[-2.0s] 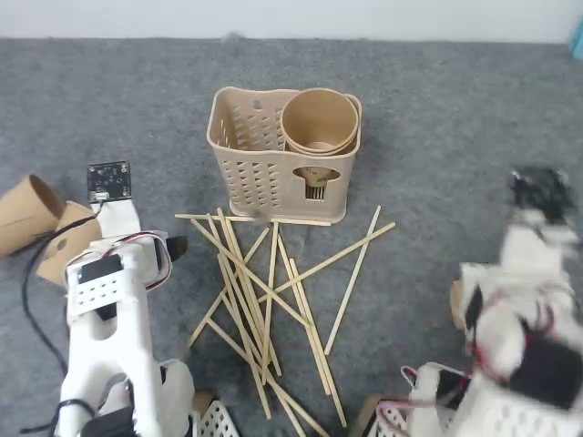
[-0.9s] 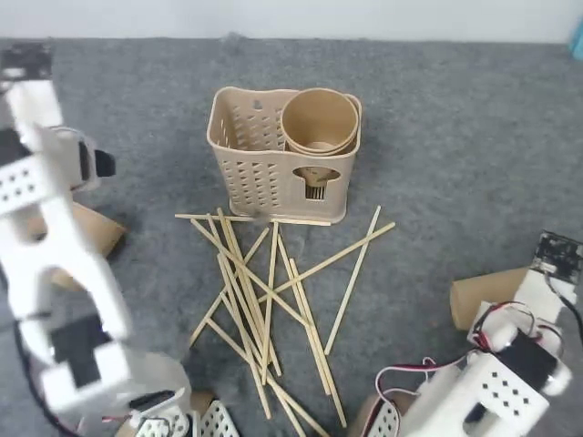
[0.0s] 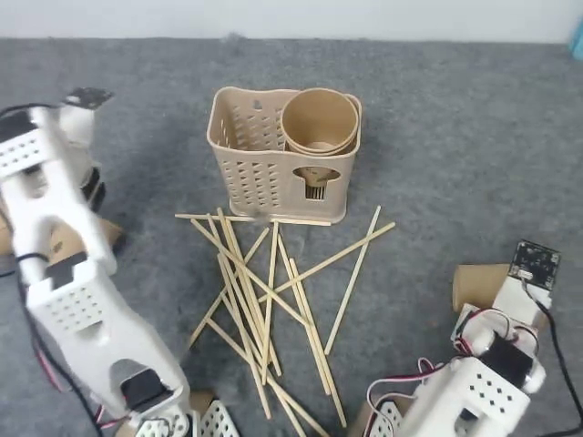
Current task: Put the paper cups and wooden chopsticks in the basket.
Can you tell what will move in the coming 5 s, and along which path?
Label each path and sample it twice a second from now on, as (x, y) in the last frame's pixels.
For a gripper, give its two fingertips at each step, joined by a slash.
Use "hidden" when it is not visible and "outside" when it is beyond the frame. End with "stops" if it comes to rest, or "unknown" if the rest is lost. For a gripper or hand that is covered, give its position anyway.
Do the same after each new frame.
brown paper cup: (77, 248) (54, 265) (41, 274) (36, 287) (36, 290) hidden hidden hidden hidden hidden (69, 150)
left gripper: (69, 211)/(92, 206) (38, 255)/(56, 244) (4, 271)/(22, 259) (0, 282)/(7, 269) (18, 308)/(73, 310) (15, 305)/(67, 307) (16, 303)/(60, 304) (18, 301)/(52, 301) (20, 299)/(44, 299) (7, 249)/(32, 249) (75, 160)/(108, 160)

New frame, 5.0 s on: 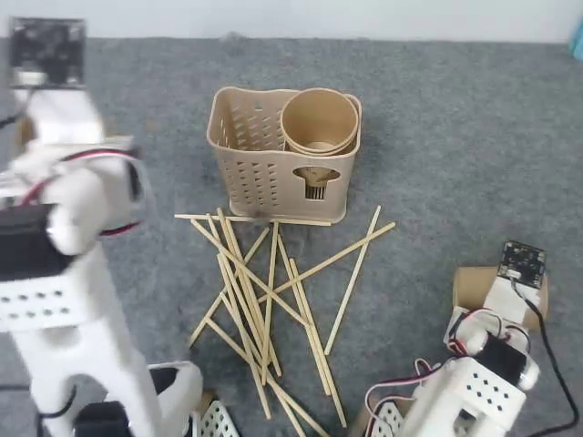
brown paper cup: (69, 150) (258, 70) (308, 81) (303, 90) (317, 119) stops
brown paper cup: (501, 293) (501, 293) (501, 293) (501, 293) (501, 291) (501, 291) (501, 288) (500, 273) (499, 267) (499, 267) (491, 267)
left gripper: (75, 160)/(108, 160) (251, 86)/(281, 87) (312, 89)/(339, 100) (308, 96)/(334, 112) (289, 95)/(332, 118) (201, 109)/(267, 117) (105, 198)/(154, 186) (119, 242)/(152, 236) (125, 259)/(151, 257) stops
right gripper: (481, 312)/(494, 316) (479, 312)/(492, 316) (477, 311)/(490, 315) (477, 311)/(489, 314) (476, 310)/(489, 314) (477, 310)/(489, 314) (483, 309)/(496, 313) (511, 303)/(526, 306) (543, 290)/(555, 293) (578, 273)/(581, 277) (537, 261)/(549, 265)

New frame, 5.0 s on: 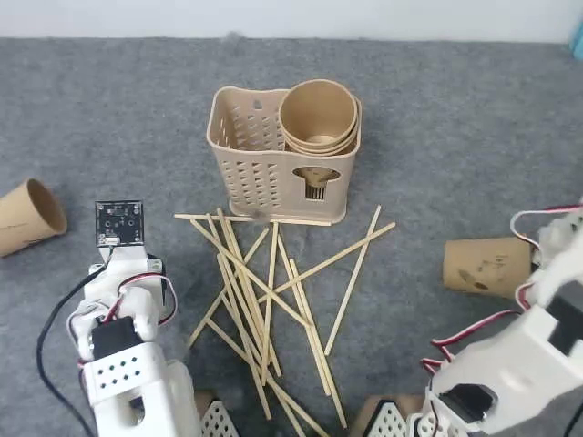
brown paper cup: (491, 267) (449, 264) (435, 246) (435, 244) (433, 245) (433, 234) (450, 187) (398, 151) (347, 114) (328, 99) (322, 109)
right gripper: (537, 261)/(549, 265) (470, 251)/(483, 253) (455, 229)/(474, 228) (469, 221)/(498, 223) (455, 238)/(482, 240) (458, 234)/(469, 236) (478, 190)/(488, 193) (430, 154)/(440, 155) (382, 118)/(392, 118) (362, 106)/(375, 105) (366, 107)/(391, 104)

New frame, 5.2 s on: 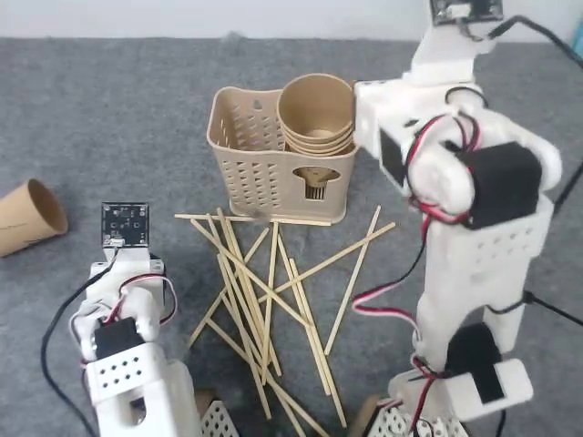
left gripper: (128, 259)/(153, 258) (128, 259)/(153, 258) (128, 259)/(153, 258) (128, 259)/(153, 258) (128, 259)/(153, 258) (128, 259)/(153, 258) (128, 259)/(153, 258) (111, 253)/(132, 252) (86, 238)/(104, 237) (45, 207)/(62, 204) (0, 217)/(13, 209)
right gripper: (369, 107)/(401, 102) (349, 110)/(374, 106) (329, 112)/(347, 109) (310, 114)/(321, 113) (325, 133)/(336, 131) (340, 152)/(351, 149) (376, 230)/(387, 227) (387, 261)/(398, 259) (388, 270)/(398, 268) stops

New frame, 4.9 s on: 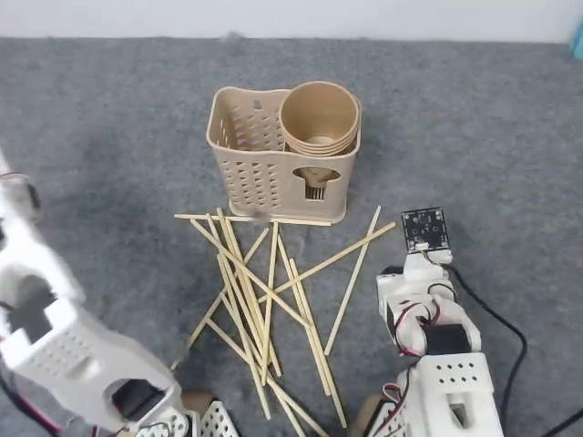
brown paper cup: hidden hidden hidden hidden hidden hidden hidden hidden (160, 55) (187, 60) (232, 69)
left gripper: (0, 217)/(13, 209) outside outside outside outside outside outside (31, 127)/(58, 118) (110, 92)/(140, 89) (190, 73)/(220, 76) (235, 80)/(264, 87)

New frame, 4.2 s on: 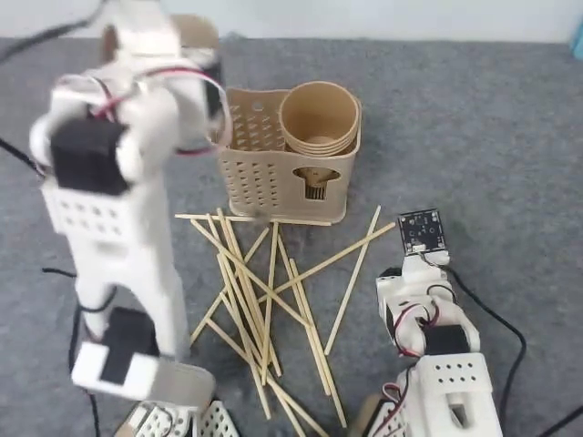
brown paper cup: (160, 55) (205, 63) (250, 72) (295, 81) (310, 103) (319, 116) stops
left gripper: (163, 69)/(194, 69) (208, 76)/(238, 80) (254, 83)/(281, 92) (299, 89)/(325, 103) (298, 90)/(362, 114) (268, 114)/(350, 135) (197, 170)/(268, 174) (125, 226)/(185, 212) (110, 251)/(165, 234) (109, 264)/(162, 249) (108, 262)/(160, 247)
right gripper: (385, 271)/(395, 269) (385, 271)/(395, 269) (385, 271)/(395, 269) (385, 271)/(395, 269) (385, 270)/(395, 268) (385, 270)/(396, 268) (385, 272)/(396, 270) (385, 274)/(397, 273) (388, 271)/(406, 269) (384, 263)/(408, 261) (364, 236)/(387, 236)

